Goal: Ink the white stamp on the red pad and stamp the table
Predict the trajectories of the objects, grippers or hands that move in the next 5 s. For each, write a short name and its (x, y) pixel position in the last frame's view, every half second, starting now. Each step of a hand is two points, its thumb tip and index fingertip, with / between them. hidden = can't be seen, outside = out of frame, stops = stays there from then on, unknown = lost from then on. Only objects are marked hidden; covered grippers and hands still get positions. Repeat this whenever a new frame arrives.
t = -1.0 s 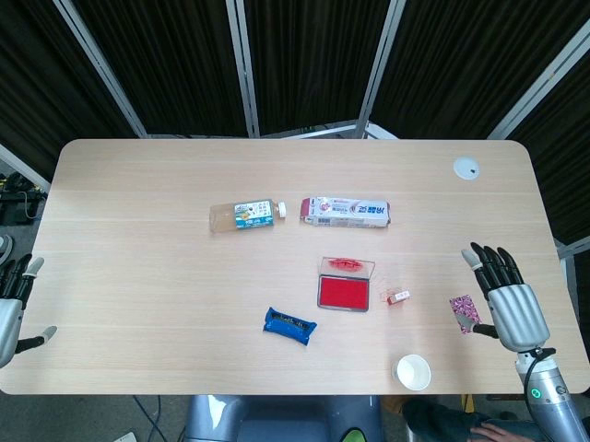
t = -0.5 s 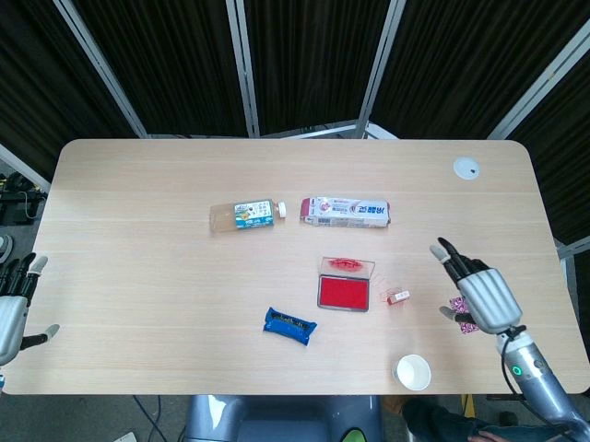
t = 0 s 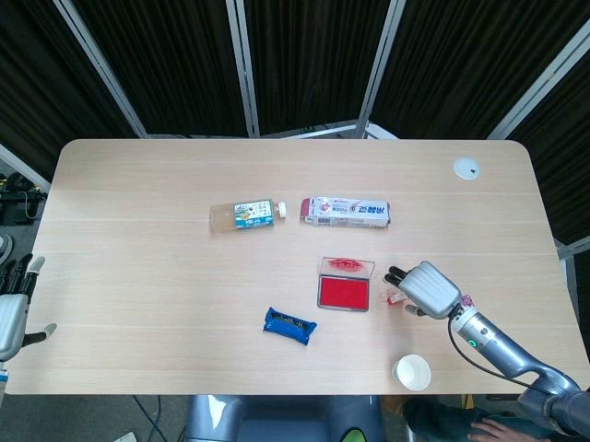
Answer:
small white stamp: (398, 297) (398, 297) (398, 297) (398, 297) (397, 298) (385, 293) (363, 286) (349, 288) (345, 290) (347, 292) (354, 290)
right robot hand: (407, 307)/(385, 279) (400, 303)/(392, 291) (401, 303)/(395, 292) (402, 302)/(397, 293) (401, 301)/(396, 293) (388, 296)/(383, 288) (366, 290)/(361, 281) (351, 291)/(346, 283) (347, 294)/(342, 285) (349, 296)/(344, 287) (357, 294)/(352, 286)

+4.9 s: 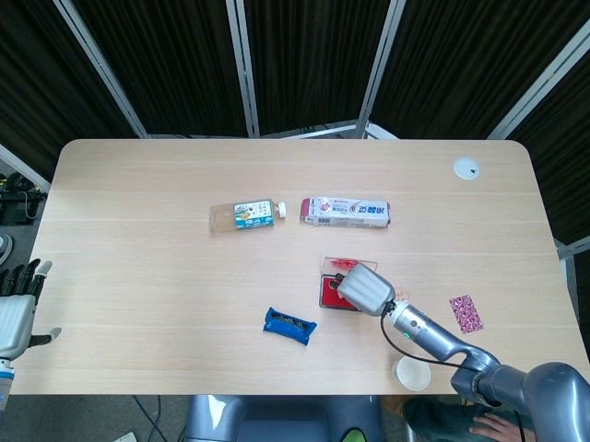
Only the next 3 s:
small white stamp: (348, 292) (377, 283) (394, 287) stops
right robot hand: (351, 296)/(347, 287) (378, 287)/(373, 279) (395, 292)/(392, 283) (398, 295)/(399, 285) (400, 295)/(395, 283) (406, 290)/(396, 274) (454, 305)/(459, 252)

